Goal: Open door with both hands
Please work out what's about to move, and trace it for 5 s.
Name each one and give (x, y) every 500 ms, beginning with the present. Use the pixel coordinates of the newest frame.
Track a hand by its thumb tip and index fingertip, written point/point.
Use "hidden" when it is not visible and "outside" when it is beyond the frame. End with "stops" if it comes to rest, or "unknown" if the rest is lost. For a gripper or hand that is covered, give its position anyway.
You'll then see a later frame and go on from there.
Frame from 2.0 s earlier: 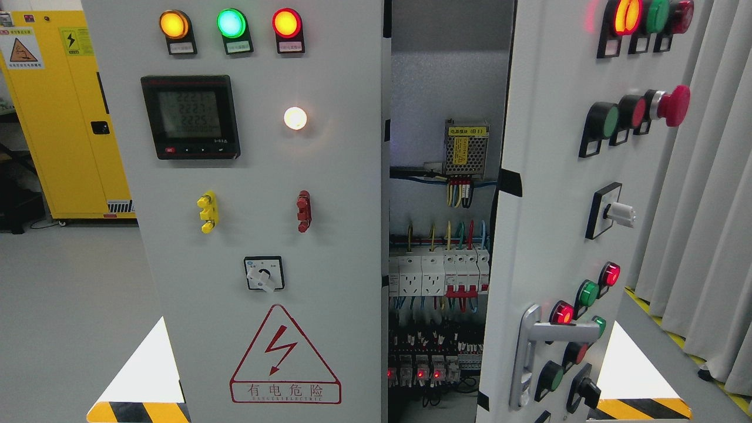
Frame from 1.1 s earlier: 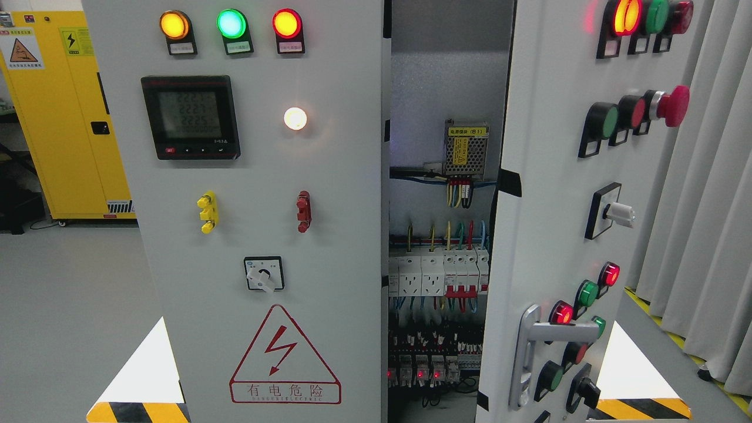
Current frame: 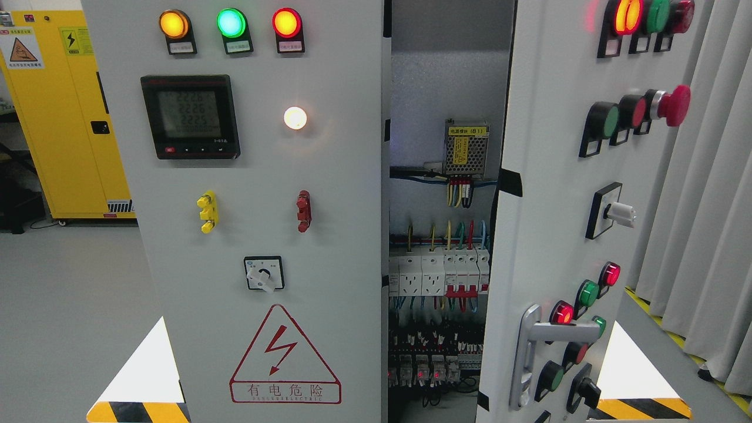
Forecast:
grey cabinet door with handle and buttons: (576, 200) (576, 200) (576, 200) (576, 200) (576, 200) (576, 200) (576, 200) (576, 200) (576, 200) (586, 202) (619, 206)
left hand: outside outside (152, 417)/(239, 410) (169, 320)/(278, 323) (220, 248)/(334, 265) (272, 210)/(384, 238) (322, 185)/(430, 225) (356, 140)/(466, 186) (404, 141)/(505, 191) (467, 143)/(554, 197) (528, 152)/(614, 205)

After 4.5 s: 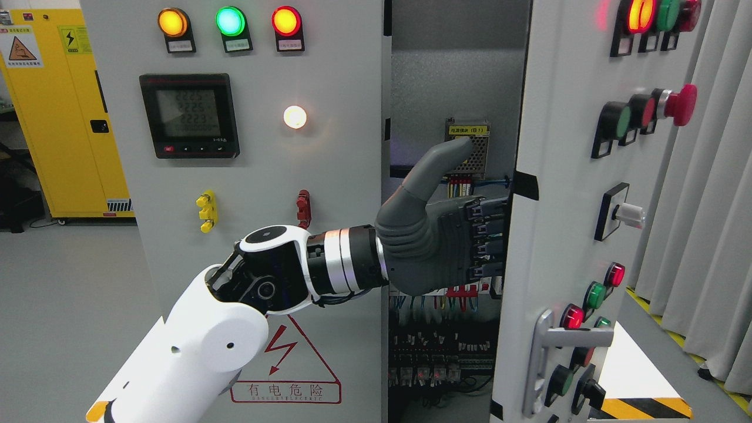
grey cabinet door with handle and buttons: (586, 202) (619, 206) (653, 211) (685, 215) (691, 217) (697, 218) (701, 219) stops
left hand: (468, 143)/(555, 197) (528, 153)/(615, 205) (589, 162)/(675, 213) (648, 173)/(731, 223) (695, 187)/(740, 238) (742, 201)/(750, 253) (751, 204)/(751, 257) (751, 204)/(751, 258) (751, 204)/(751, 255) (628, 227)/(689, 261) (539, 293)/(600, 313)

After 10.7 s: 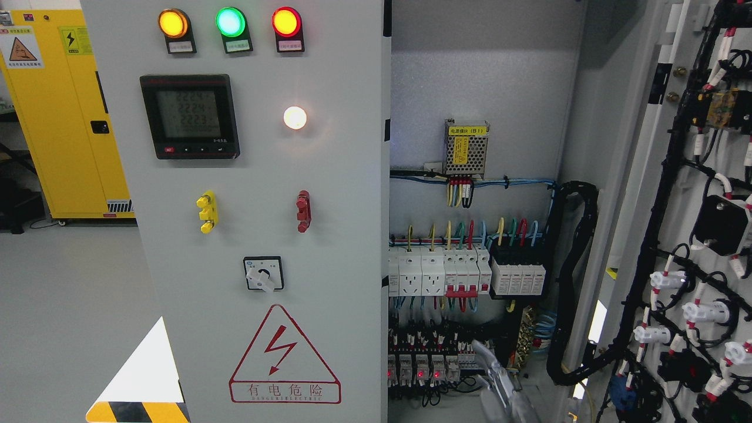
right hand: (495, 369)/(475, 342) (483, 301)/(464, 275) (471, 242)/(452, 218) (457, 222)/(434, 206) (448, 218)/(421, 203) (440, 216)/(403, 203) (439, 213)/(399, 201) (435, 210)/(386, 197) (431, 209)/(380, 198) (427, 208)/(374, 198) (423, 207)/(368, 199)

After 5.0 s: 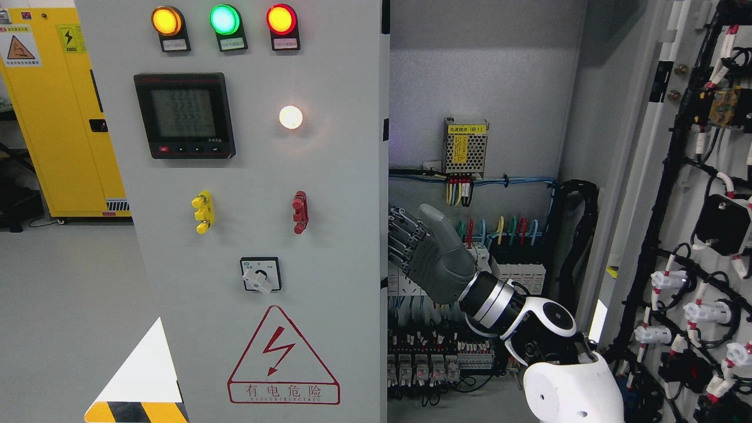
grey cabinet door with meter and warning sign: (259, 200) (236, 203) (158, 208) (76, 216) (71, 217) stops
right hand: (423, 207)/(368, 199) (421, 213)/(362, 207) (408, 250)/(345, 247) (370, 319)/(308, 316) (312, 394)/(249, 393) outside outside outside outside outside outside

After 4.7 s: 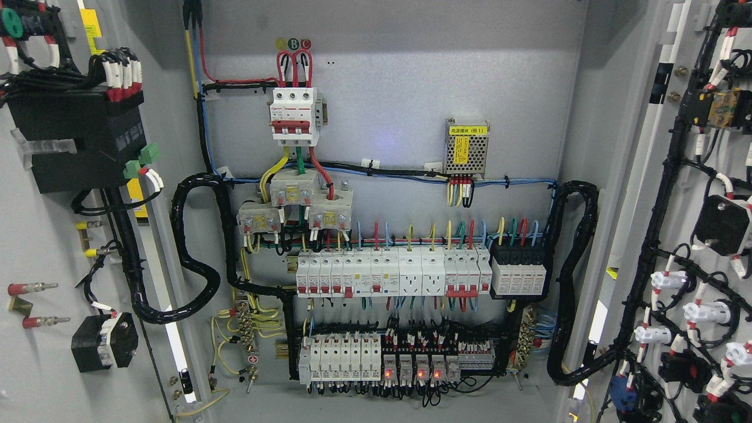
grey cabinet door with meter and warning sign: (69, 217) (69, 217) (69, 217) (69, 217) (69, 217) (69, 217) (69, 217) (69, 217) (66, 217) (58, 217) (50, 217)
right hand: outside (286, 407)/(277, 414) outside outside outside outside outside outside (627, 391)/(623, 391) (656, 390)/(648, 405) (692, 379)/(681, 394)

